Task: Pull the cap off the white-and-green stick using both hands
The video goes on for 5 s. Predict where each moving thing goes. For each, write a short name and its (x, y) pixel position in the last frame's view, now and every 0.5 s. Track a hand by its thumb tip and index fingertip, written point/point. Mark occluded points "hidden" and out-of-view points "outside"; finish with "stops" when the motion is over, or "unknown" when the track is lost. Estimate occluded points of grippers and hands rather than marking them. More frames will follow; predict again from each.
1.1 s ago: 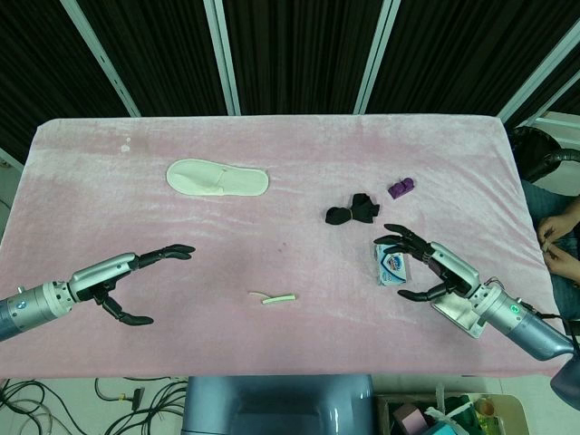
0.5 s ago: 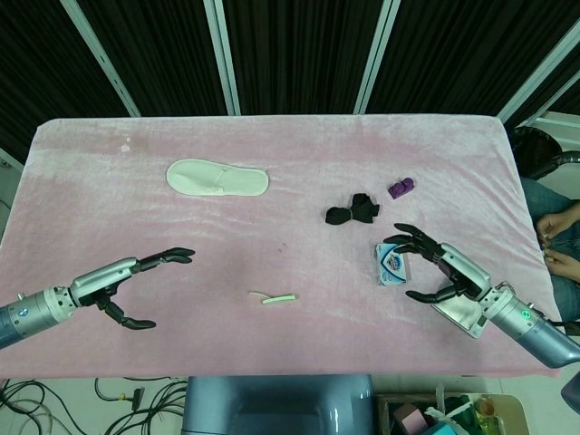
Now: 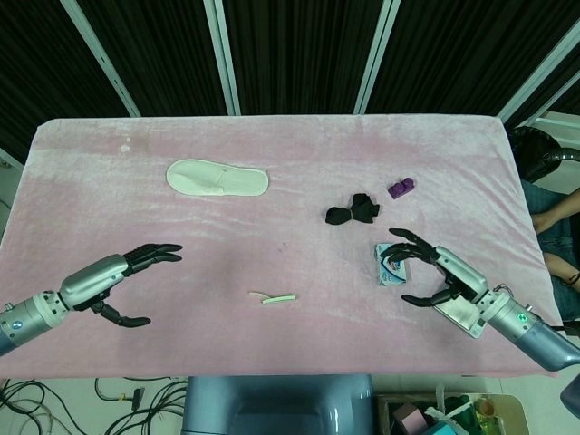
white-and-green stick: (279, 299) (279, 299) (279, 299) (279, 299) (279, 299) (279, 299) (279, 299) (280, 297) (291, 282) (286, 278) (281, 276)
flat pale cap: (260, 295) (260, 295) (260, 295) (260, 295) (260, 295) (260, 295) (264, 292) (264, 292) (272, 279) (266, 275) (260, 274)
left robot hand: (150, 321)/(181, 258) (109, 309)/(116, 251) (84, 305)/(75, 250) (83, 302)/(75, 248) (85, 302)/(77, 247) (86, 302)/(79, 247) (85, 301)/(78, 246) (92, 300)/(87, 245) (134, 293)/(142, 242) (197, 281)/(218, 241) (225, 279)/(243, 253)
right robot hand: (401, 296)/(389, 230) (373, 303)/(360, 263) (332, 312)/(322, 284) (299, 313)/(290, 289) (288, 308)/(282, 289) (286, 305)/(282, 292) (284, 302)/(282, 296) (285, 298)/(283, 293) (297, 282)/(295, 277) (292, 277)/(291, 272) (287, 276)/(285, 271)

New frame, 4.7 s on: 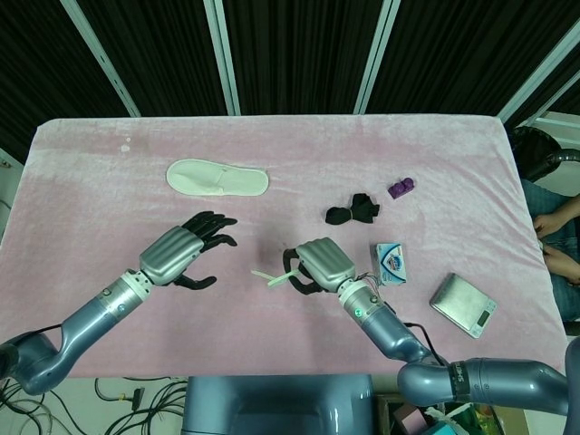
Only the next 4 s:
white-and-green stick: (284, 277) (279, 275) (277, 275) (279, 275) (292, 272) (299, 279) (294, 291) (296, 291) (298, 290)
flat pale cap: (263, 275) (259, 274) (257, 274) (258, 274) (237, 278) (202, 276) (198, 276) stops
left robot hand: (216, 278)/(237, 245) (232, 280)/(247, 258) (243, 279)/(250, 268) (246, 274)/(248, 269) (228, 271)/(229, 267) (192, 272)/(192, 268) (189, 273)/(189, 270) (188, 285)/(200, 256) (180, 281)/(196, 237)
right robot hand: (290, 276)/(288, 272) (285, 275)/(284, 270) (284, 275)/(282, 269) (286, 275)/(285, 270) (299, 271)/(297, 266) (306, 278)/(304, 274) (299, 291)/(297, 285) (303, 295)/(299, 287) (315, 291)/(303, 244)

